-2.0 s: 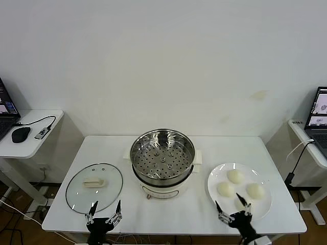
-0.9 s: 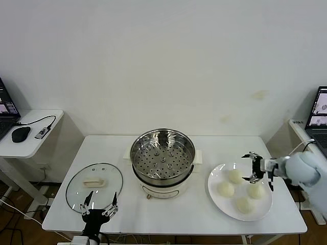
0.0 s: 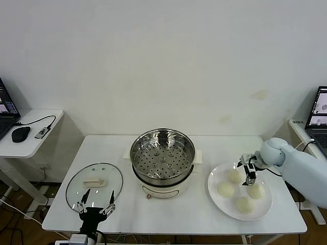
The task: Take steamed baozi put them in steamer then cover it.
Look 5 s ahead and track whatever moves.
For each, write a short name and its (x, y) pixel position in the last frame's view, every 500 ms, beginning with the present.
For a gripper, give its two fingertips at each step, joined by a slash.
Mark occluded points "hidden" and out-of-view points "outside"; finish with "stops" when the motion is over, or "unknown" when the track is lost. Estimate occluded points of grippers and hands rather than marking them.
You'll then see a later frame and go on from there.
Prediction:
white baozi: (236, 176) (236, 176) (235, 174) (229, 150) (201, 141) (169, 136) (160, 141) (161, 146) stops
robot's left gripper: (90, 189)/(114, 191) (90, 189)/(113, 190) (91, 188)/(114, 190) (91, 188)/(114, 190) (88, 188)/(111, 189) (86, 187)/(109, 188) (85, 188)/(109, 189) (86, 188)/(109, 188) (85, 185)/(109, 185) stops
robot's right gripper: (237, 168)/(241, 185) (236, 169)/(240, 184) (238, 166)/(241, 178) (225, 136)/(227, 148) (180, 123)/(186, 135) (159, 131)/(169, 140) (157, 140)/(169, 145) (155, 140)/(172, 146) (175, 124)/(188, 138) (219, 141)/(226, 160) (232, 166)/(238, 186)

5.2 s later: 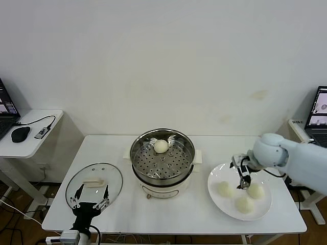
white baozi: (226, 189) (226, 189) (225, 188) (224, 176) (223, 157) (193, 136) (160, 145) (151, 151) (148, 156) stops
robot's right gripper: (233, 173)/(238, 192) (229, 179)/(234, 198) (226, 182)/(229, 197) (228, 179)/(230, 188) (224, 148)/(225, 158) (186, 130)/(187, 140) (156, 143)/(157, 153) (147, 153)/(148, 162) (150, 146)/(151, 162) (181, 140)/(185, 159) (225, 158)/(233, 178)

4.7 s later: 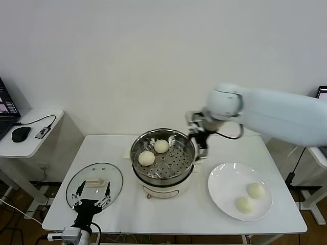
white baozi: (245, 205) (245, 205) (245, 205) (245, 204) (244, 202) (243, 191) (230, 162) (201, 143) (163, 153) (162, 166) (162, 168)
robot's right gripper: (201, 145)/(207, 165) (235, 169)/(244, 189) (244, 189)/(253, 209) (243, 193)/(250, 213) (243, 197)/(248, 211) (242, 186)/(246, 199) (233, 149)/(235, 162) (188, 129)/(193, 142) (158, 151)/(168, 161) (157, 163)/(170, 170) (155, 158)/(173, 166)

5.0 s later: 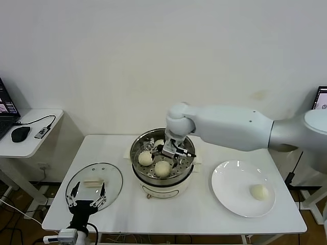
white baozi: (260, 192) (260, 192) (260, 192) (260, 192) (260, 192) (259, 191) (244, 165) (216, 141) (181, 137) (174, 150) (175, 154)
robot's right gripper: (155, 158)/(173, 166) (185, 138)/(196, 156) (238, 155)/(242, 174) (262, 176)/(265, 195) (264, 182)/(266, 201) (262, 186)/(262, 199) (254, 164)/(254, 176) (215, 129)/(214, 142) (180, 133)/(180, 146) (178, 145)/(178, 157) (178, 144)/(180, 161)

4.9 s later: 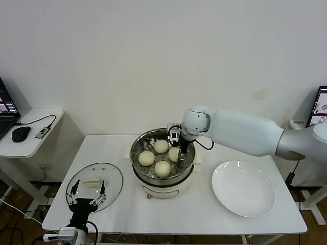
robot's left gripper: (80, 180)/(104, 181) (81, 179)/(105, 180) (81, 181)/(106, 182) (77, 183)/(102, 185) (75, 181)/(93, 192) (86, 180)/(93, 193) (88, 174)/(92, 187) (90, 167)/(93, 180) (89, 163)/(92, 176) (92, 166)/(94, 173) (91, 170)/(91, 172)
robot's right gripper: (179, 146)/(180, 161) (181, 138)/(182, 157) (191, 129)/(184, 148) (205, 123)/(188, 139) (255, 147)/(231, 153) (288, 168)/(261, 169) (298, 177)/(270, 176) (302, 181)/(274, 179) (301, 183)/(274, 182) (300, 185)/(272, 183) (298, 184)/(270, 183)

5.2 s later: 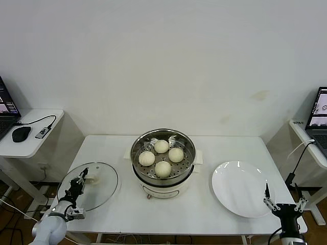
glass lid with cream handle: (87, 187) (87, 170) (95, 156) (129, 155) (152, 152) (159, 152) (162, 152) stops
robot's left gripper: (88, 168)/(88, 169) (75, 152)/(76, 154) (88, 133)/(89, 135) (126, 133)/(127, 135) (150, 130)/(150, 132) (158, 129)/(158, 130) (162, 131)/(162, 132) (163, 133)/(163, 134) (160, 129)/(161, 138) (154, 130)/(160, 146) (121, 152)/(142, 164)
robot's right gripper: (295, 183)/(268, 183) (286, 181)/(260, 182) (277, 181)/(252, 182) (267, 182)/(242, 184) (263, 183)/(239, 185) (260, 184)/(237, 186) (259, 185)/(235, 187) (257, 185)/(234, 187) (256, 185)/(233, 188) (254, 185)/(231, 188) (247, 186)/(225, 190)

